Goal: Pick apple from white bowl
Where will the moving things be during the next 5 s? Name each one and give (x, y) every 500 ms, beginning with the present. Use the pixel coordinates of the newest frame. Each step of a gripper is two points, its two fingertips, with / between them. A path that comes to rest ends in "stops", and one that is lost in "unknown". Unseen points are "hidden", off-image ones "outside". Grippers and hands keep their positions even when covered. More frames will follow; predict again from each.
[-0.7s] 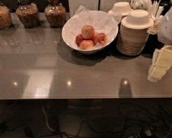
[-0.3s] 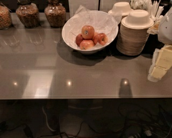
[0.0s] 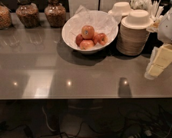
robot gripper: (149, 77)/(147, 29) (129, 66)/(139, 22) (111, 54)/(123, 16) (95, 44)/(107, 12) (89, 43)/(101, 12) (86, 42)/(99, 15) (86, 41)/(98, 17) (85, 41)/(97, 20) (83, 42)/(94, 22) (82, 41)/(92, 23) (82, 39)/(91, 25)

